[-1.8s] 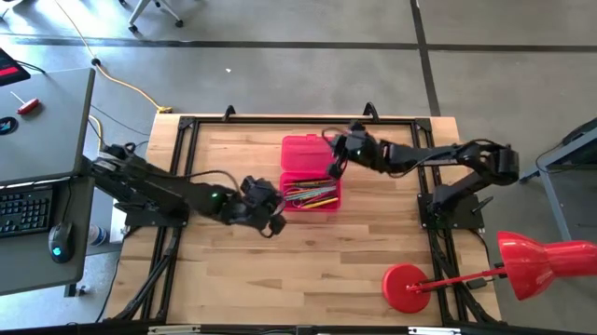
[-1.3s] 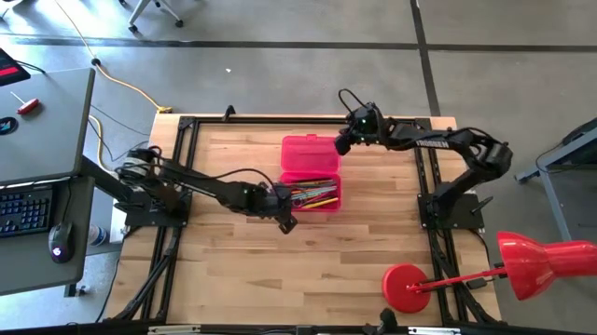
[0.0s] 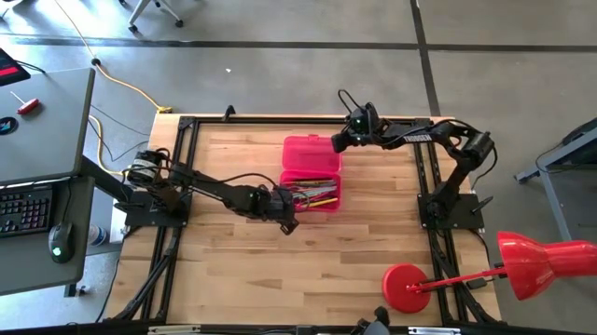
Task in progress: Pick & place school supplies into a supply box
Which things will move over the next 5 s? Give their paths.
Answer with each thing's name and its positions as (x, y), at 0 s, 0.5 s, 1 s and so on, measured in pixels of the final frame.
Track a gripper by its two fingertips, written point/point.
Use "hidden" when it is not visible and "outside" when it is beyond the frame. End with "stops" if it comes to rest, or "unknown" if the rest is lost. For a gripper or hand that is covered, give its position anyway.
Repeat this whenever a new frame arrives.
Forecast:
robot's right gripper: (337, 139)/(337, 139) (328, 145)/(328, 145) (341, 130)/(341, 130) (333, 139)/(333, 139) (329, 136)/(329, 136) (318, 150)/(318, 150) (333, 127)/(333, 127) (343, 137)/(343, 137) (345, 144)/(345, 144) (337, 144)/(337, 144) (330, 145)/(330, 145)

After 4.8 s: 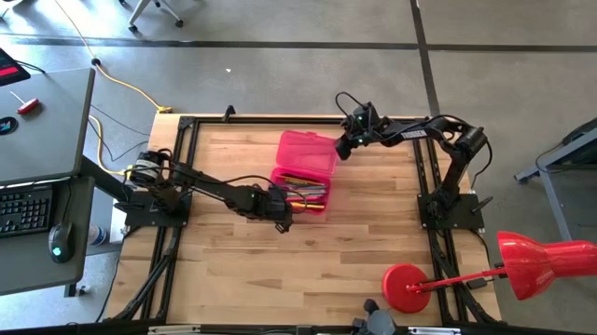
pink plastic supply box: (304, 173) (299, 180) (293, 186) (290, 190) (288, 192) (285, 193) (286, 194) (290, 195) (296, 197) (303, 199) (302, 199)
robot's left gripper: (278, 207)/(278, 207) (277, 209)/(277, 209) (277, 208)/(277, 208) (279, 221)/(279, 221) (270, 232)/(270, 232) (268, 204)/(268, 204) (270, 197)/(270, 197) (267, 202)/(267, 202) (290, 216)/(290, 216) (279, 206)/(279, 206) (236, 187)/(237, 189)
robot's right gripper: (332, 144)/(332, 144) (323, 143)/(323, 143) (315, 168)/(315, 168) (308, 177)/(308, 177) (305, 181)/(305, 181) (304, 213)/(304, 213) (306, 213)/(306, 213) (309, 214)/(309, 214) (333, 190)/(333, 190) (336, 196)/(336, 196) (368, 184)/(368, 184)

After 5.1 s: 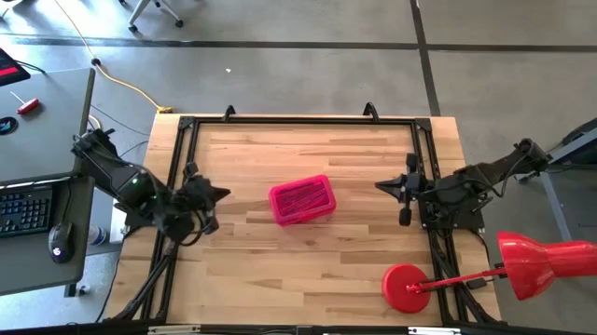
robot's left gripper: (231, 189)/(232, 191) (232, 204)/(232, 204) (229, 195)/(229, 198) (234, 192)/(234, 194) (236, 198)/(236, 200) stops
robot's right gripper: (373, 185)/(373, 185) (386, 206)/(386, 206) stops

